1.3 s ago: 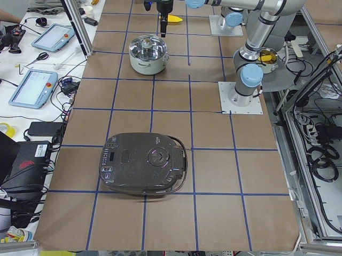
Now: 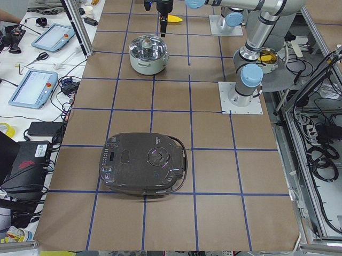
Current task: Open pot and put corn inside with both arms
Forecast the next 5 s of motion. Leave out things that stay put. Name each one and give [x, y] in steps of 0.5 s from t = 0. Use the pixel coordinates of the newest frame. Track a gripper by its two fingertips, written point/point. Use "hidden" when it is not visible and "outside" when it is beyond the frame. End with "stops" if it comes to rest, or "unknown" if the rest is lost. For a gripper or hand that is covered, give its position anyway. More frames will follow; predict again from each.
glass pot lid: [148, 47] [148, 47] [148, 47] [148, 47] [148, 47] [148, 47] [148, 47] [147, 45] [146, 44] [145, 53] [142, 74]
yellow corn cob: [171, 19] [171, 19] [171, 19] [171, 19] [171, 19] hidden hidden hidden hidden [163, 15] [150, 12]
left gripper: [163, 37]/[163, 34] [163, 37]/[163, 34] [162, 38]/[162, 34] [155, 38]/[155, 35] [147, 40]/[147, 36] [146, 43]/[146, 39] [145, 45]/[145, 41] [144, 43]/[144, 40] [144, 41]/[144, 39] [142, 51]/[142, 49] [139, 73]/[139, 70]

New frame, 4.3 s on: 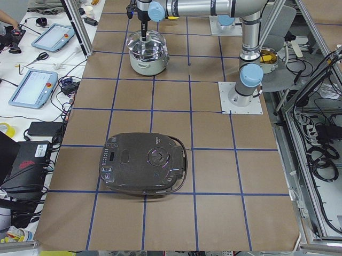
glass pot lid: [146, 43] [143, 64] [142, 83] [145, 92] [148, 101] [150, 108] [150, 109] stops
yellow corn cob: [169, 16] [156, 14] [146, 14] [146, 26] [146, 38] [147, 49] [149, 57] stops
left gripper: [144, 41]/[144, 38] [140, 62]/[140, 60] [139, 81]/[139, 78] [142, 91]/[142, 88] [145, 100]/[145, 97] [147, 107]/[147, 104] [147, 107]/[147, 104] [146, 99]/[146, 96] [145, 92]/[145, 88] [145, 81]/[145, 76] [150, 51]/[150, 47]
right gripper: outside outside [147, 18]/[147, 14] [147, 29]/[147, 26] [147, 41]/[147, 38] [147, 48]/[147, 44] [145, 42]/[145, 38] outside outside outside outside

